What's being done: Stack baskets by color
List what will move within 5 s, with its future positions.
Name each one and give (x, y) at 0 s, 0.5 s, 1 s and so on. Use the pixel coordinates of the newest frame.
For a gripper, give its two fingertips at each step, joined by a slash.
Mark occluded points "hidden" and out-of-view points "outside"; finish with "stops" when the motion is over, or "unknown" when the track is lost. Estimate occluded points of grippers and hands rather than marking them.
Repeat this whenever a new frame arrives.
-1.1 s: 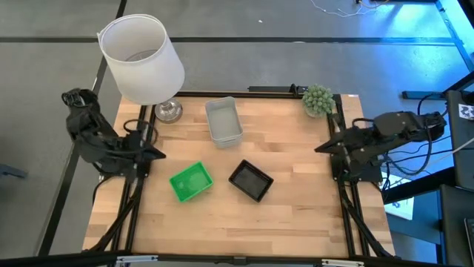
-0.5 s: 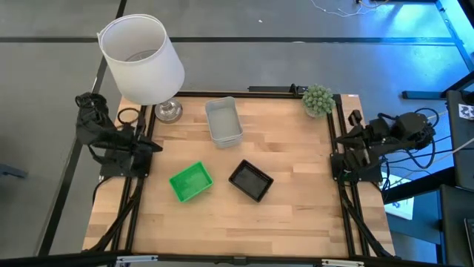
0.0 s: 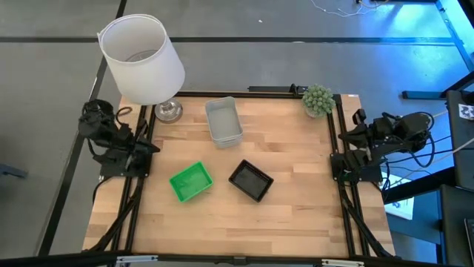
robot's left gripper: (160, 150)/(160, 150) (165, 164)/(165, 164) (174, 172)/(174, 172) (178, 165)/(178, 165) stops
robot's right gripper: (337, 137)/(337, 137) (314, 151)/(314, 151) (300, 160)/(300, 160) stops

